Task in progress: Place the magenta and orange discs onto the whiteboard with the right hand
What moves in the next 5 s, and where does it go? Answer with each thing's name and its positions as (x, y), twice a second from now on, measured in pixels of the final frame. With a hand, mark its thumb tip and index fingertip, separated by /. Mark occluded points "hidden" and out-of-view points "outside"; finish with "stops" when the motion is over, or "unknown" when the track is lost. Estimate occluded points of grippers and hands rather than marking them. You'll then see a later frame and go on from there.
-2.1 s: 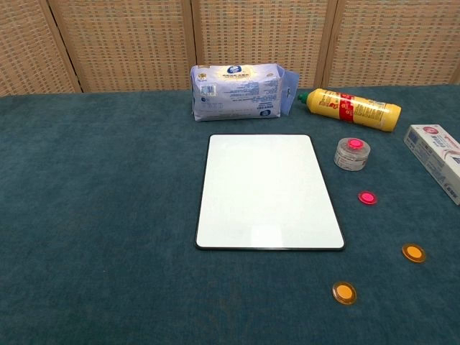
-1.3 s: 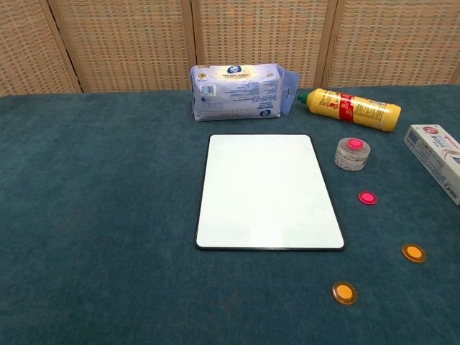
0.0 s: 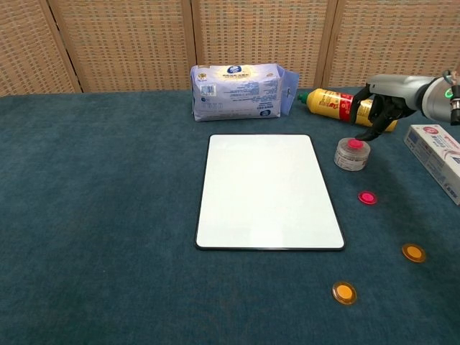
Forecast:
magenta disc: (355, 144) (355, 144) (355, 144) (350, 141) (330, 133) (273, 144) (258, 189) stops
magenta disc: (367, 198) (367, 198) (367, 198) (367, 198) (367, 198) (367, 198) (367, 198) (367, 198) (367, 198) (367, 197) (348, 185)
right robot hand: (356, 138)/(352, 123) (356, 143)/(352, 130) (356, 148)/(352, 137) (351, 147)/(349, 136) (331, 140)/(329, 128) (274, 148)/(270, 130) (271, 175)/(257, 136) (335, 191)/(326, 169) (370, 206)/(360, 187) (367, 206)/(359, 189) (348, 194)/(343, 178)

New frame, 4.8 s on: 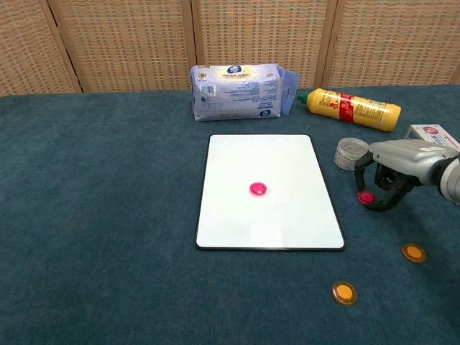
magenta disc: (366, 197) (313, 162) (293, 187) stops
orange disc: (413, 252) (413, 252) (413, 252) (413, 252) (413, 252) (413, 252) (413, 252) (416, 255) (409, 249) (335, 197) (292, 203)
right robot hand: (366, 206)/(361, 190) (311, 171)/(308, 155) (302, 181)/(286, 143) (361, 204)/(347, 183) (402, 243)/(385, 218) (409, 259)/(391, 233) (413, 264)/(395, 238) (416, 267)/(403, 245) (409, 261)/(399, 240) (334, 209)/(327, 190) (297, 205)/(288, 186)

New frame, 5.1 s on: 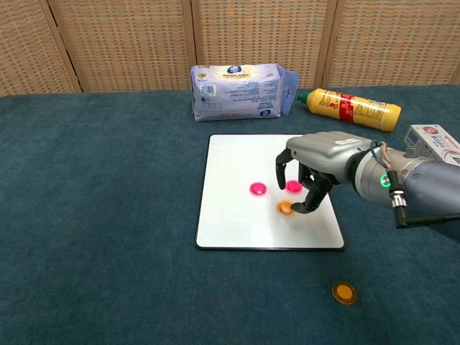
orange disc: (344, 293) (344, 293) (344, 293) (344, 293) (344, 293) (344, 293) (344, 291) (302, 232) (258, 203) (257, 201) (256, 206)
right robot hand: (292, 207)/(282, 188) (322, 221)/(309, 201) (360, 284)/(340, 258) (356, 303)/(335, 276) (349, 305)/(328, 278) (349, 309)/(328, 284) (346, 306)/(331, 282) (302, 246)/(291, 225) (256, 214)/(250, 197) (256, 211)/(251, 195) (255, 216)/(249, 200)

